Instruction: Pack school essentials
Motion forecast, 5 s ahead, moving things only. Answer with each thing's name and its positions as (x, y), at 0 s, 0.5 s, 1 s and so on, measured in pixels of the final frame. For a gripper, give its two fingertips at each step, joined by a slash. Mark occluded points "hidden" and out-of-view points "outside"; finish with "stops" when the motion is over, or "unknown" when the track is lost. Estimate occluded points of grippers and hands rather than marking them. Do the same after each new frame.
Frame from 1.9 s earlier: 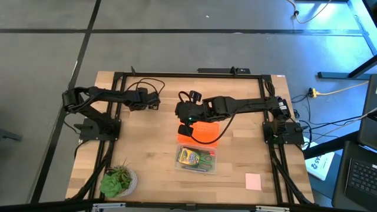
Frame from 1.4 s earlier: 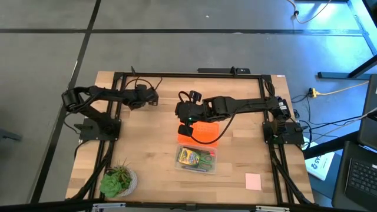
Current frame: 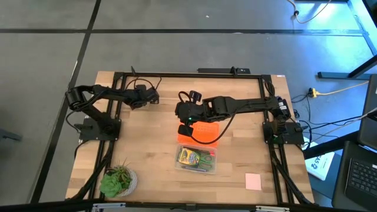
robot's left gripper: (140, 99)/(150, 99) (141, 100)/(150, 100) (142, 100)/(149, 100) (142, 100)/(147, 100) (143, 99)/(146, 99) (143, 99)/(146, 99) (144, 99)/(147, 100) (145, 100)/(148, 101) (149, 103)/(151, 104) (153, 111)/(155, 112) (153, 118)/(155, 120)
robot's right gripper: (179, 115)/(180, 109) (179, 115)/(180, 109) (179, 115)/(180, 109) (179, 115)/(180, 109) (179, 115)/(180, 109) (179, 115)/(180, 109) (179, 115)/(180, 109) (179, 115)/(180, 109) (179, 115)/(180, 109) (180, 116)/(181, 110) (183, 125)/(183, 120)

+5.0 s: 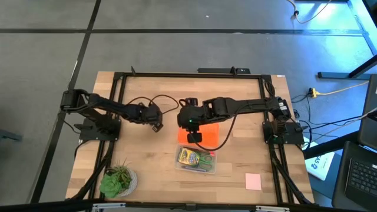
robot's left gripper: (153, 118)/(155, 120) (155, 124)/(155, 126) (158, 132)/(158, 135) (158, 132)/(158, 134) (158, 131)/(158, 135) stops

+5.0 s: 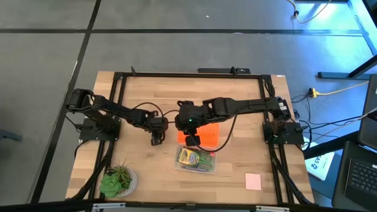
small red pencil sharpener: hidden hidden hidden hidden hidden (157, 138) (164, 145) (175, 152) (180, 155) stops
robot's left gripper: (160, 128)/(161, 134) (160, 131)/(160, 133) (160, 131)/(160, 133) (158, 132)/(158, 134) (158, 133)/(158, 135) (155, 138)/(155, 140) (164, 143)/(164, 146) (178, 152)/(178, 155) (181, 157)/(181, 159) stops
robot's right gripper: (179, 130)/(178, 125) (179, 130)/(178, 125) (179, 130)/(178, 125) (178, 130)/(178, 125) (177, 130)/(177, 125) (178, 133)/(177, 127) (195, 145)/(194, 139) (202, 149)/(201, 143) stops

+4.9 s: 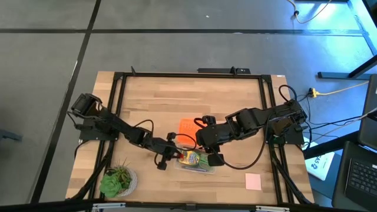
robot's left gripper: (181, 155)/(180, 158) (182, 153)/(180, 159) (178, 149)/(177, 155) (174, 138)/(173, 145) stops
robot's right gripper: (199, 149)/(199, 143) (199, 149)/(199, 143) (199, 149)/(198, 143) (199, 151)/(199, 146) (224, 161)/(226, 156) (246, 175)/(251, 173) (256, 183)/(260, 180) (252, 185)/(256, 182) (249, 184)/(254, 181) (247, 186)/(256, 181) (244, 187)/(253, 182)

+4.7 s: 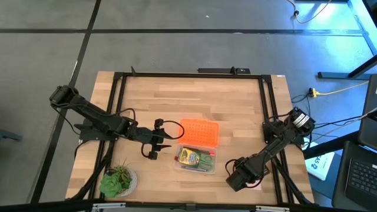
pink sticky note pad: (253, 181) (249, 179) (244, 177) hidden hidden hidden hidden hidden hidden hidden hidden
robot's right gripper: (247, 185)/(256, 180) (243, 188)/(252, 183) (231, 186)/(239, 180) (229, 183)/(236, 176) (230, 182)/(232, 172) (232, 182)/(233, 171) (232, 182)/(232, 171) (232, 183)/(232, 170) (235, 184)/(236, 167) stops

